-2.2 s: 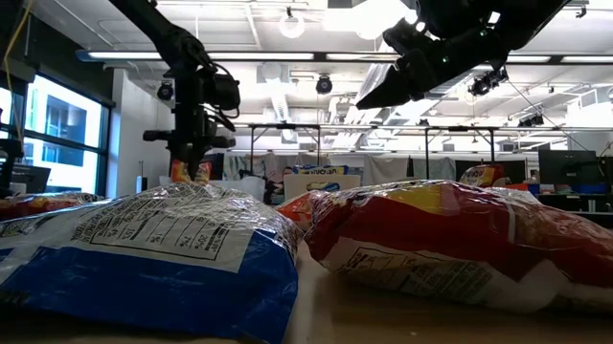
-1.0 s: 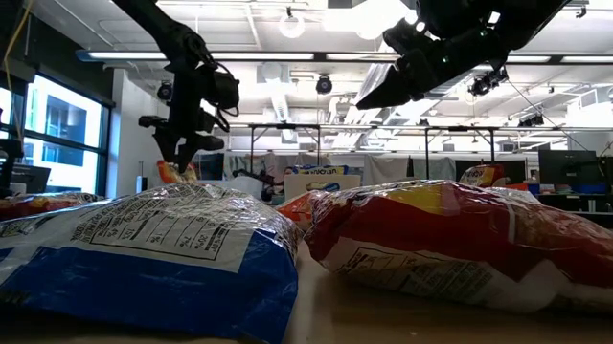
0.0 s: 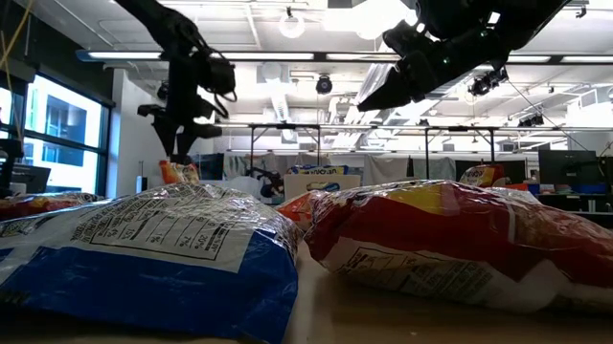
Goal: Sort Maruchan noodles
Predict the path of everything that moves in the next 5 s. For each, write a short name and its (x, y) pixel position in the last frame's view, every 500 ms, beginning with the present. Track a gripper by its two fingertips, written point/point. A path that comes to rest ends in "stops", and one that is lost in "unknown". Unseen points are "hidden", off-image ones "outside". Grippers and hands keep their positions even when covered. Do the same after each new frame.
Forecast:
robot's left gripper: (171, 155)/(180, 159) (197, 119)/(203, 120) (250, 91)/(251, 90) (241, 96)/(241, 95) (240, 97)/(240, 97) (240, 97)/(240, 97) (240, 97)/(240, 96) (238, 108)/(238, 108) (242, 100)/(242, 99) (242, 97)/(242, 96) (242, 94)/(242, 93)
robot's right gripper: (357, 109)/(357, 109) (357, 109)/(357, 109) (355, 105)/(355, 105) (364, 108)/(364, 108) (449, 152)/(449, 152) (475, 156)/(475, 156) (396, 118)/(396, 118) (392, 140)/(387, 164) (406, 137)/(394, 178) (438, 186)/(415, 227) (450, 221)/(421, 255)

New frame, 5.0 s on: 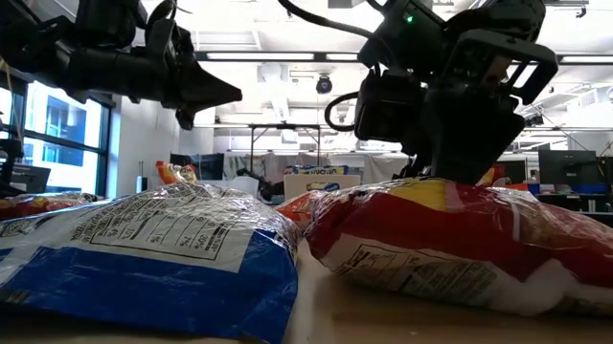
red roast beef ramen packet: (469, 247) (410, 231) (350, 216) (302, 199) (284, 169) (282, 165) (278, 160) (275, 145) (283, 116) (297, 105) (310, 112)
robot's left gripper: (242, 94)/(242, 93) (234, 101)/(234, 97) (229, 104)/(228, 91) (217, 136)/(218, 112) (225, 179)/(228, 152) (238, 189)/(238, 177) (237, 182)/(236, 180) (225, 163)/(225, 163) (250, 109)/(250, 109) (283, 106)/(283, 106) (292, 114)/(292, 114)
robot's right gripper: (450, 221)/(421, 255) (429, 238)/(423, 245) (356, 200)/(356, 200) (332, 167)/(332, 167) (310, 128)/(310, 128) (306, 122)/(306, 122) (305, 121)/(306, 121) (334, 108)/(342, 119) (340, 42)/(343, 63) (319, 43)/(330, 70) (317, 75)/(331, 99)

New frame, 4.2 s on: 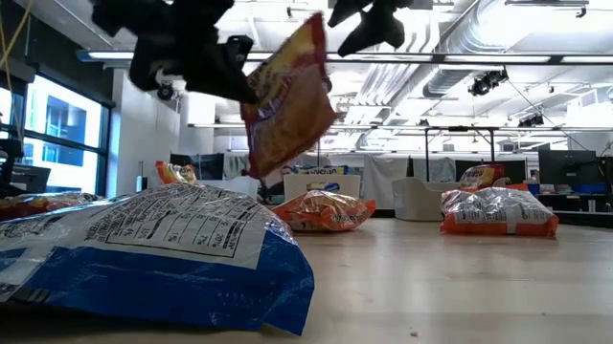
red roast beef ramen packet: (289, 101) (303, 108) (316, 115) (323, 118) (323, 115) (328, 116) (337, 149) (352, 182) (376, 201) stops
robot's left gripper: (258, 99)/(258, 99) (291, 112)/(291, 112) (293, 112)/(293, 112) (294, 96)/(294, 96) (294, 102)/(292, 99) (303, 97)/(302, 92) (297, 99)/(298, 93) (287, 109)/(290, 104) stops
robot's right gripper: (330, 27)/(339, 53) (318, 64)/(332, 90) (323, 81)/(334, 103) (323, 98)/(330, 115) (322, 107)/(322, 108) (328, 93)/(328, 93) (330, 95)/(330, 95) (330, 87)/(330, 87) (405, 158)/(407, 160) (398, 168)/(401, 180) (386, 172)/(388, 193)

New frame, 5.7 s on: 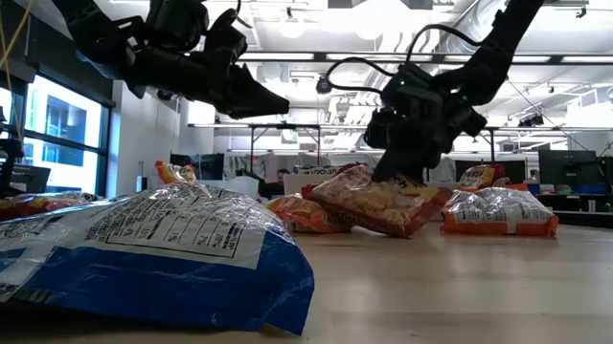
red roast beef ramen packet: (376, 200) (356, 140) (430, 132) (458, 146) (456, 165) (456, 170) (452, 161) (454, 160) (447, 159) (449, 173) (450, 175)
robot's right gripper: (375, 182)/(375, 193) (355, 126)/(355, 127) (436, 111)/(436, 111) (449, 145)/(449, 145) (447, 172)/(447, 172) (446, 172)/(446, 172) (445, 158)/(445, 158) (448, 156)/(448, 156) (444, 150)/(444, 150) (446, 152)/(446, 152) (450, 156)/(465, 152)

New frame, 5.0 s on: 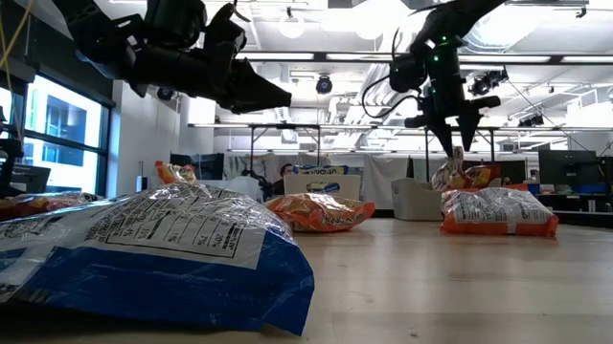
red roast beef ramen packet: (450, 175) (450, 177) (447, 183) (446, 183) (444, 183) (445, 188) (442, 168) (458, 167) (462, 182) (463, 189) (464, 191)
robot's right gripper: (450, 156)/(465, 152) (450, 189)/(468, 184) (436, 191)/(453, 188) (434, 188)/(450, 187) (428, 180)/(448, 180) (437, 191)/(445, 190) (435, 159)/(436, 159) (451, 157)/(451, 157) (455, 182)/(455, 182) (455, 186)/(462, 181) (437, 162)/(449, 154)

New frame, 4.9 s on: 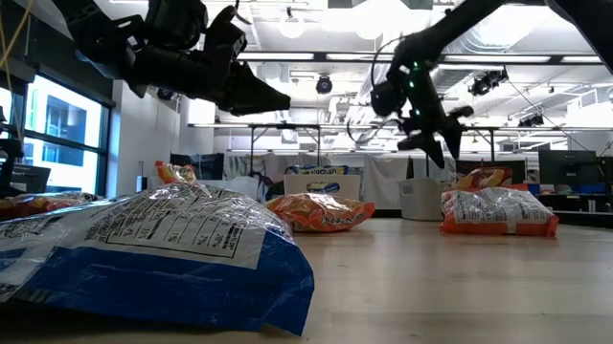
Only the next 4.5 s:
robot's right gripper: (442, 167)/(454, 159) (456, 172)/(465, 166) (450, 181)/(463, 180) (449, 177)/(471, 176) (447, 196)/(469, 196) (452, 193)/(453, 193) (464, 176)/(465, 176) (441, 181)/(465, 184) (444, 197)/(469, 198) (445, 204)/(454, 204)

